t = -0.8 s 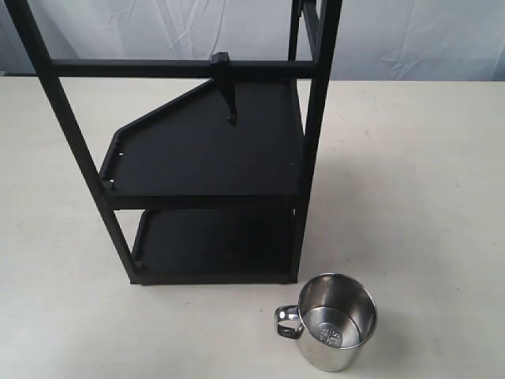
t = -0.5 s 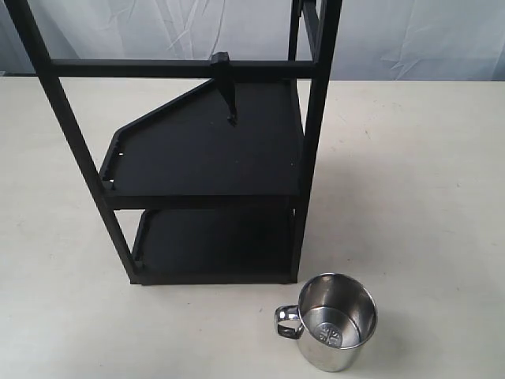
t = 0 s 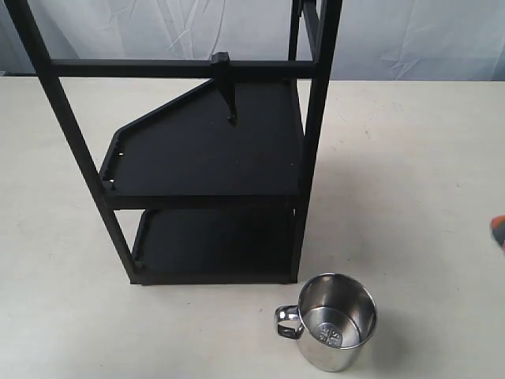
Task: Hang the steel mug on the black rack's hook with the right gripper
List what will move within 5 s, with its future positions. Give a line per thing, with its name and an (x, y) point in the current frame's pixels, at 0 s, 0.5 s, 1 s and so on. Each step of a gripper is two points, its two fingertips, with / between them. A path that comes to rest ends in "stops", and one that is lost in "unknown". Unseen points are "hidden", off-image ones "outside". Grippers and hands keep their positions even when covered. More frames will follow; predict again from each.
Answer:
steel mug: (332, 321) (332, 321) (332, 321) (332, 321) (332, 321) (324, 321) (282, 321) (239, 275) (236, 225) (234, 174) (252, 167)
robot's right gripper: (497, 232)/(497, 232) (432, 257)/(432, 257) (408, 266)/(408, 266) (392, 274)/(392, 274) (363, 297)/(398, 282) (357, 300)/(369, 296) (341, 329)/(343, 328) (277, 269)/(279, 269) (265, 209)/(267, 211) (276, 188)/(278, 190) (311, 190)/(313, 191)

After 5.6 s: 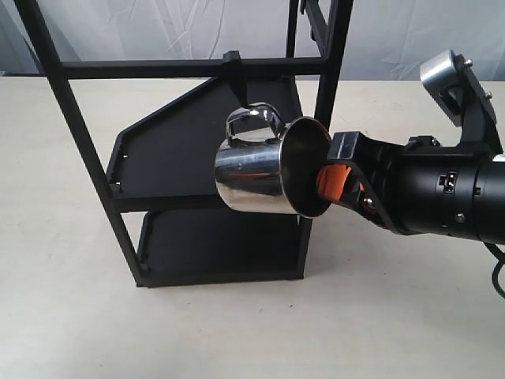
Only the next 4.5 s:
steel mug: (271, 164) (271, 164) (240, 172) (247, 174) stops
robot's right gripper: (315, 188)/(318, 189) (315, 188)/(318, 189) (300, 188)/(335, 203) (333, 156)/(354, 164) (378, 127)/(378, 127) (474, 110)/(474, 110) outside outside stops

